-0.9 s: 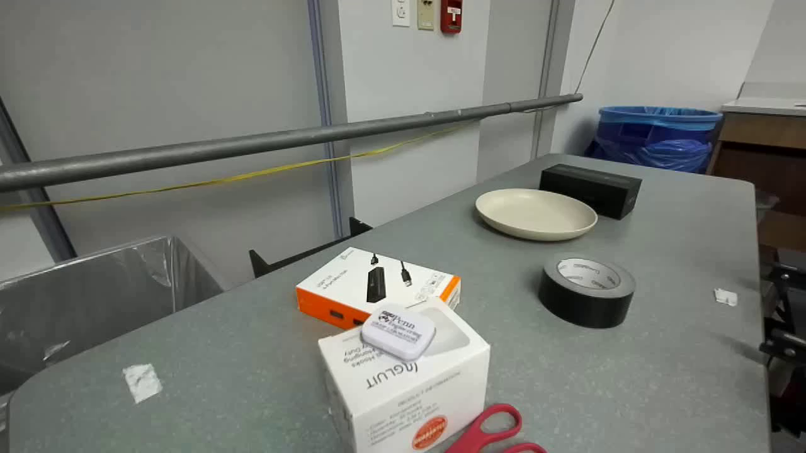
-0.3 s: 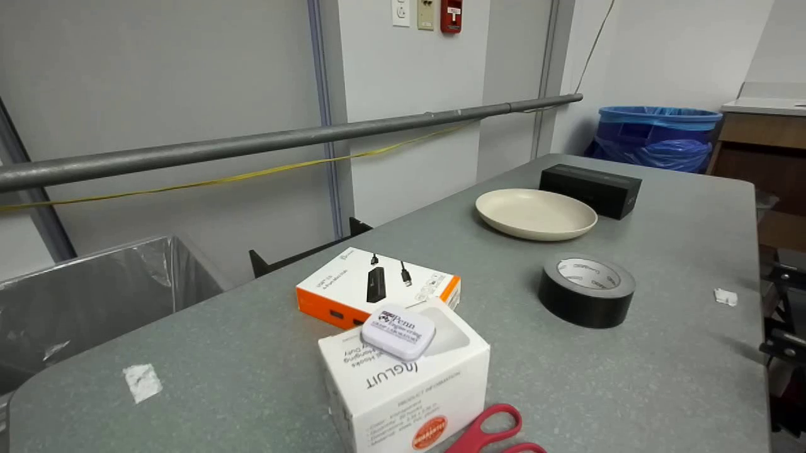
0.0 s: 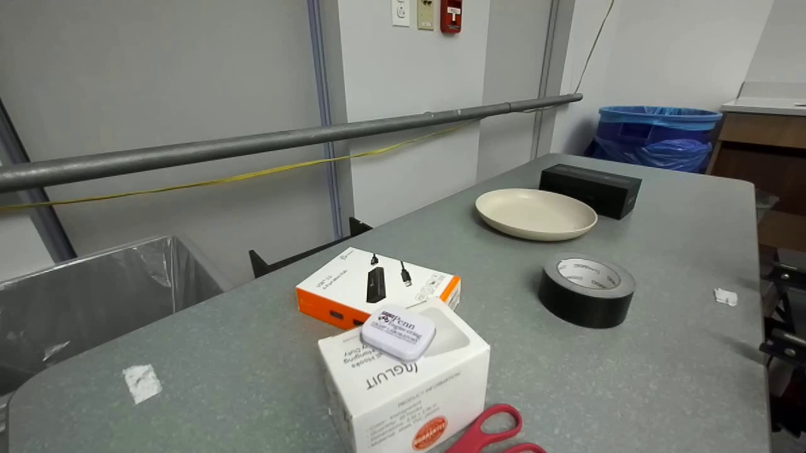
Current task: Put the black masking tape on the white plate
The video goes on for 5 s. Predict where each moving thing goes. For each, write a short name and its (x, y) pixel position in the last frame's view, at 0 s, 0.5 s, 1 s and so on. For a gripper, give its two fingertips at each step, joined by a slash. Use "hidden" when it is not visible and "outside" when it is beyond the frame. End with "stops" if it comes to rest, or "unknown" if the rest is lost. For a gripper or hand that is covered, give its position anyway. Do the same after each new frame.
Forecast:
black tape roll: (587, 291) (587, 291) (587, 291) (587, 291) (587, 291) (587, 291) (587, 291) (587, 291) (578, 272) (564, 245) (551, 218)
black robot gripper: outside (627, 56)/(650, 58) (625, 59)/(647, 60) (599, 155)/(623, 142) (591, 216)/(613, 195) (593, 233)/(614, 211) (596, 252)/(615, 231) (599, 278)/(617, 256) (590, 268)/(607, 249) (576, 239)/(591, 226) (562, 210)/(575, 203)

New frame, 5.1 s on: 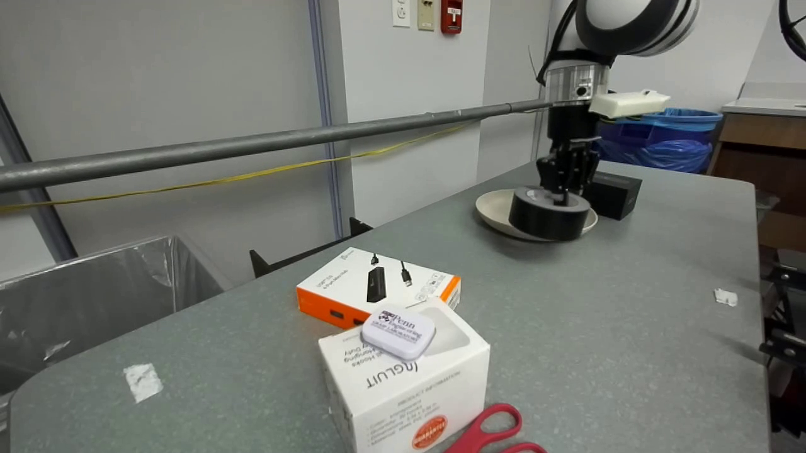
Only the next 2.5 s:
black tape roll: (549, 214) (529, 193) (517, 207) (521, 204) (526, 203) (534, 208)
black robot gripper: (560, 206)/(573, 200) (540, 186)/(555, 185) (529, 199)/(545, 198) (534, 196)/(549, 196) (539, 195)/(555, 195) (545, 201)/(562, 200)

